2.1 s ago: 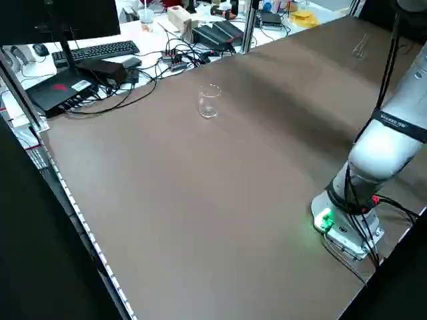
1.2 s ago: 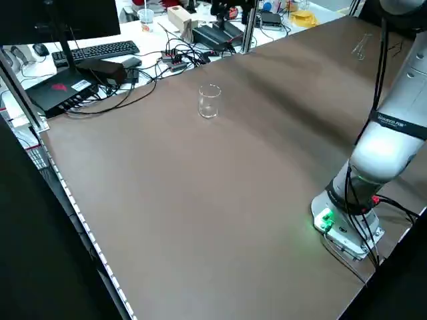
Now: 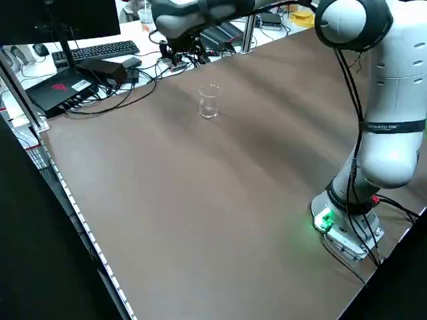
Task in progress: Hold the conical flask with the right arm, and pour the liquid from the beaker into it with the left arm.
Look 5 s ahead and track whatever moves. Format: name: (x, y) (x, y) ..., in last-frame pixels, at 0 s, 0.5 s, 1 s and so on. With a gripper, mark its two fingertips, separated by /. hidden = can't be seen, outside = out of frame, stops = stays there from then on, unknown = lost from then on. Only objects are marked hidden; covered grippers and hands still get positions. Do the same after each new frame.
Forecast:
robot's left gripper: (200, 59)/(177, 62) (197, 77)/(178, 72) (199, 97)/(182, 90) (205, 100)/(189, 91) (205, 105)/(188, 97) (200, 112)/(182, 105) (211, 117)/(194, 108) (218, 108)/(202, 99) (217, 101)/(201, 93) (220, 99)/(203, 91) (219, 102)/(203, 95)
robot's right gripper: (376, 6)/(389, 8) (367, 21)/(380, 26) (363, 30)/(375, 35) (362, 32)/(374, 38) (362, 35)/(372, 40) (362, 36)/(371, 40) (363, 37)/(368, 40) (362, 37)/(367, 40) (353, 38)/(359, 40) (348, 31)/(355, 33) (333, 35)/(339, 37)

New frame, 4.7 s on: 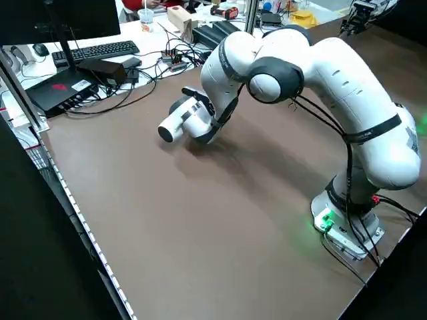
robot's left gripper: (219, 101)/(203, 94) (220, 102)/(203, 95) (222, 99)/(205, 93) (222, 98)/(205, 92) (224, 97)/(208, 91) (224, 97)/(208, 90) (223, 88)/(207, 80) (235, 71)/(221, 62) (253, 58)/(240, 49) (270, 52)/(257, 44) (283, 50)/(270, 42)
robot's right gripper: (341, 32)/(347, 34) (327, 35)/(332, 38) (312, 42)/(316, 45) (306, 43)/(310, 46) (301, 46)/(305, 49) (299, 49)/(303, 53) (299, 49)/(303, 53) (299, 49)/(303, 53) (299, 49)/(303, 52) (299, 50)/(303, 53) (298, 53)/(302, 57)

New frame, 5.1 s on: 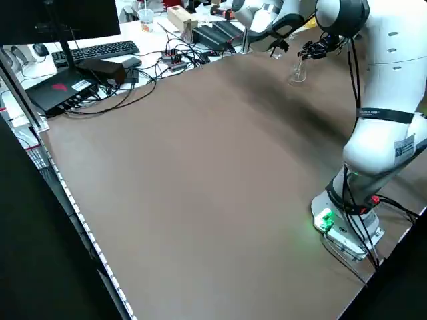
clear glass beaker: (280, 43) (284, 47) (286, 49) (288, 50) (289, 52) stops
robot's left gripper: (284, 50)/(271, 41) (289, 52)/(276, 44) (291, 54)/(278, 46) (292, 56)/(279, 48) (292, 60)/(281, 51) (291, 61)/(280, 52) (294, 61)/(281, 52) (292, 60)/(280, 52) (294, 60)/(282, 52) stops

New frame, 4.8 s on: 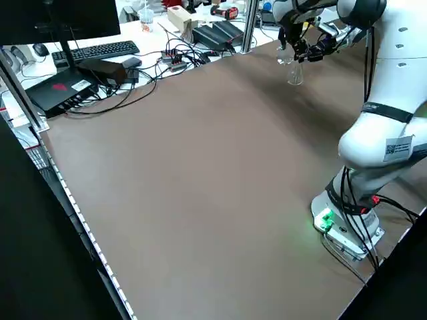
clear glass beaker: (290, 53) (291, 53) (291, 53) (292, 53) (292, 53) (292, 53) (291, 53) (291, 52) (287, 52) (274, 55) (261, 59)
clear conical flask: (296, 73) (296, 73) (296, 73) (296, 73) (296, 73) (296, 73) (296, 73) (296, 73) (296, 72) (296, 67) (296, 63)
robot's left gripper: (295, 59)/(283, 50) (296, 58)/(285, 49) (296, 59)/(285, 49) (297, 59)/(286, 49) (298, 58)/(287, 49) (299, 59)/(288, 49) (298, 59)/(287, 49) (297, 58)/(285, 49) (302, 51)/(287, 47) (298, 42)/(283, 40) (281, 49)/(268, 44)

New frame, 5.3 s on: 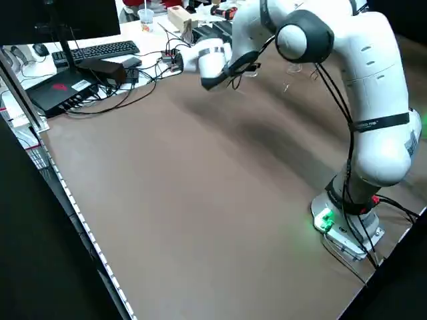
clear glass beaker: (252, 61) (245, 81) (239, 98) stops
clear conical flask: (296, 61) hidden hidden hidden hidden hidden (358, 46) hidden hidden hidden (358, 46)
robot's left gripper: (258, 65)/(246, 57) (249, 79)/(237, 69) (246, 96)/(233, 87) (247, 100)/(234, 91) (245, 102)/(232, 93) (243, 103)/(230, 94) (239, 108)/(226, 98) (232, 112)/(220, 101) (224, 84)/(211, 76) (241, 54)/(227, 50) (258, 36)/(237, 39)
robot's right gripper: (295, 47)/(297, 49) (296, 42)/(298, 44) (301, 42)/(303, 45) (314, 36)/(317, 39) (336, 32)/(340, 35) (355, 31)/(360, 34) (359, 36)/(364, 38) (358, 35)/(366, 39) (362, 28)/(373, 33) (362, 19)/(373, 20) (358, 13)/(368, 12)

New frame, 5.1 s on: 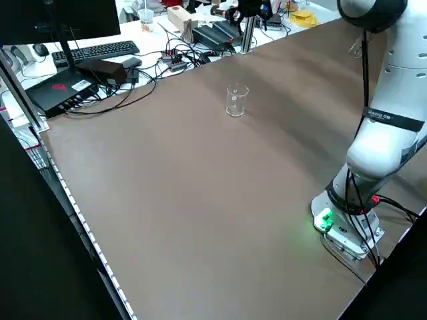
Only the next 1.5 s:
robot's left gripper: (264, 30)/(242, 34) (275, 22)/(256, 28) (280, 11)/(263, 17) (276, 10)/(259, 15)
robot's right gripper: (357, 11)/(366, 9) (362, 3)/(368, 1) outside outside

